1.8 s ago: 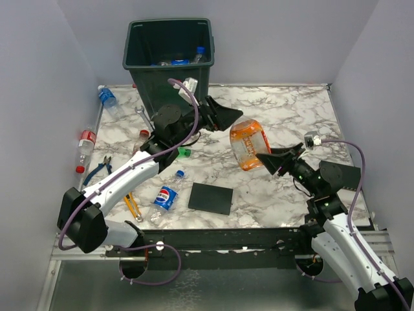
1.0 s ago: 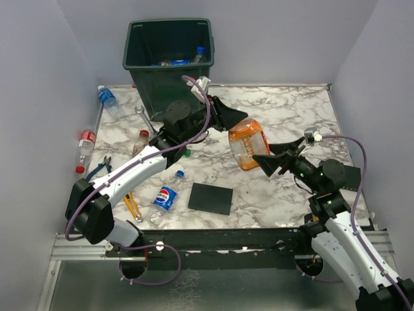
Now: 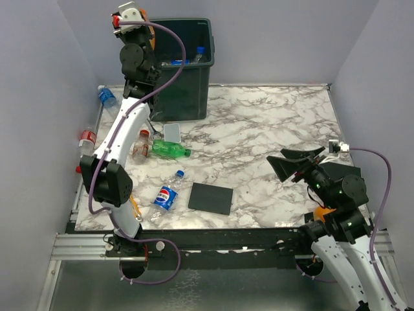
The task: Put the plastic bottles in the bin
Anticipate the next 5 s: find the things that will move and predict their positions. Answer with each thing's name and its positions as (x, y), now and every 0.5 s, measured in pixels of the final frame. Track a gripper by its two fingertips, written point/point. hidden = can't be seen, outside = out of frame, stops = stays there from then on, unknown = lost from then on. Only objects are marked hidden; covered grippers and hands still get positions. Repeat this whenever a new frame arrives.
large clear bottle with orange label: (146, 32) (137, 45) (152, 57) (166, 64) stops
small orange bottle: (326, 211) (326, 211) (326, 211) (326, 211) (326, 211) (326, 211) (326, 211) (325, 210) (322, 207) (319, 203) (288, 178)
robot's left gripper: (122, 11)/(130, 7) (124, 24)/(130, 20) (128, 36)/(151, 26) (151, 5)/outside (158, 59)/(186, 56) (190, 138)/(210, 139) (188, 143)/(208, 144) (190, 147)/(209, 147) (191, 148)/(210, 148) (192, 149)/(211, 149) (188, 145)/(208, 145)
robot's right gripper: (269, 155)/(281, 149) (268, 155)/(282, 151) (266, 155)/(281, 151) (264, 153)/(280, 150) (266, 144)/(284, 145) (282, 152)/(302, 166) (318, 177)/(330, 199) (329, 190)/(338, 212) (324, 195)/(334, 216) (319, 196)/(328, 213) (304, 139)/(316, 154)

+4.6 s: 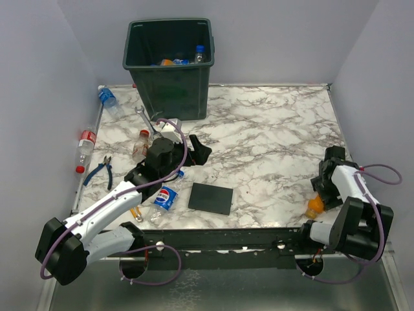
small orange bottle: (318, 203) (280, 171) (249, 145) (246, 138) (243, 136) (242, 137) (241, 137) (234, 136) (234, 161) (232, 169) (231, 167)
robot's left gripper: (192, 149)/(211, 149) (188, 142)/(207, 142) (218, 140)/(229, 146) (225, 139)/(235, 156) (234, 137)/(242, 159) (237, 142)/(243, 156) (241, 147)/(244, 155) (227, 137)/(232, 147) (224, 155)/(222, 163) (226, 157)/(221, 162) (226, 154)/(221, 159)
robot's right gripper: (317, 192)/(327, 210) (294, 132)/(305, 143) (247, 135)/(250, 132) (252, 127)/(244, 127) (248, 126)/(239, 127) (246, 127)/(237, 128) (244, 128)/(236, 129) (254, 131)/(262, 123) (249, 153)/(263, 142) (237, 174)/(247, 161) (232, 184)/(239, 175)

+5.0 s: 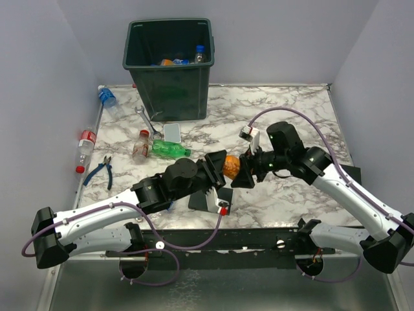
small orange bottle: (231, 167) (240, 159) (249, 151) (253, 145) (247, 143) (243, 140) (221, 85) (205, 45) (198, 50) (196, 62) (195, 63)
robot's left gripper: (226, 154)/(221, 159) (217, 141)/(216, 162) (216, 126)/(237, 140) (237, 115)/(249, 122) (248, 124)/(254, 128) (245, 124)/(250, 127) (218, 62)/(227, 64) (174, 7)/(186, 5) (188, 29)/(199, 27) (182, 20)/(210, 16) (152, 115)/(179, 108)
robot's right gripper: (232, 184)/(239, 175) (245, 171)/(254, 161) (244, 163)/(253, 154) (241, 159)/(250, 150) (236, 158)/(245, 149) (234, 157)/(247, 144) (259, 161)/(271, 145) (259, 169)/(274, 161) (260, 169)/(277, 164) (259, 168)/(277, 163) (225, 175)/(240, 170)

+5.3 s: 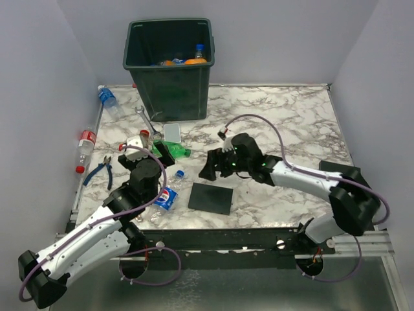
green plastic bottle: (171, 150) (171, 150) (170, 150) (169, 150) (175, 150) (208, 148) (238, 149) (247, 161) (243, 165) (244, 164) (247, 163)
robot's left gripper: (142, 153)/(166, 145) (136, 164)/(157, 151) (128, 165)/(148, 151) (123, 165)/(143, 151) (123, 166)/(143, 152) (123, 166)/(143, 152) (134, 162)/(155, 151) (156, 157)/(178, 150) (159, 157)/(181, 151) (160, 158)/(182, 153) (187, 136)/(208, 137)
robot's right gripper: (200, 175)/(215, 169) (180, 162)/(196, 164) (179, 145)/(194, 155) (176, 138)/(187, 155) (171, 141)/(182, 155) (175, 149)/(182, 157) (237, 140)/(248, 142) (248, 151)/(260, 151) (236, 156)/(252, 155) (239, 166)/(249, 166) (237, 163)/(244, 158)

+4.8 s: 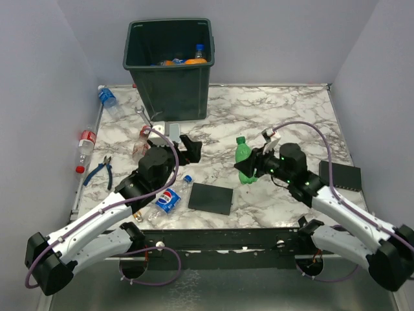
green plastic bottle: (245, 161) (252, 167) (251, 168) (241, 149) (188, 62) (143, 47) (137, 53) (136, 60) (136, 65) stops
robot's left gripper: (179, 143)/(201, 142) (243, 124)/(255, 132) (259, 146)/(264, 151) (251, 136)/(255, 139) (179, 42)/(187, 42) (114, 21)/(120, 16) (117, 43)/(133, 34) (149, 37)/(176, 29) (140, 117)/(167, 113) (132, 149)/(153, 141) (128, 152)/(146, 144)
robot's right gripper: (237, 164)/(244, 160) (242, 170)/(247, 162) (242, 172)/(246, 164) (242, 165)/(252, 152) (259, 153)/(274, 147) (258, 155)/(276, 153) (256, 155)/(274, 154) (254, 156)/(273, 155) (238, 164)/(256, 163) (238, 167)/(254, 166) (240, 167)/(256, 166)

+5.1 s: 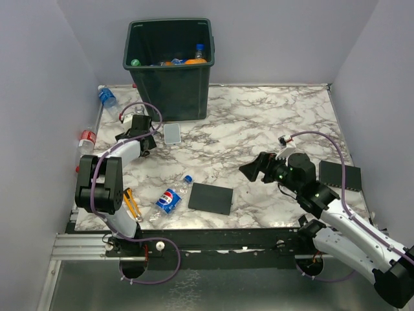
small clear bottle with wide red cap: hidden hidden (191, 120) (227, 138) (238, 144) (243, 145) (246, 142) (251, 144) (254, 147) (251, 151) (250, 152)
robot's left gripper: (129, 153)/(146, 146) (139, 159)/(150, 153) (190, 133)/(202, 135) (228, 148)/(237, 158) (236, 153)/(244, 164) (238, 154)/(246, 164) (243, 152)/(251, 161) (231, 150)/(243, 166) (226, 108)/(246, 125) (252, 128)/(267, 141) (256, 130)/(263, 136)
robot's right gripper: (240, 167)/(256, 166) (240, 169)/(257, 168) (240, 157)/(255, 151) (240, 145)/(249, 134) (230, 146)/(236, 137) (230, 153)/(235, 145) (234, 150)/(237, 144) (243, 145)/(249, 138) (241, 158)/(250, 147) (241, 161)/(249, 150) (238, 166)/(249, 149)

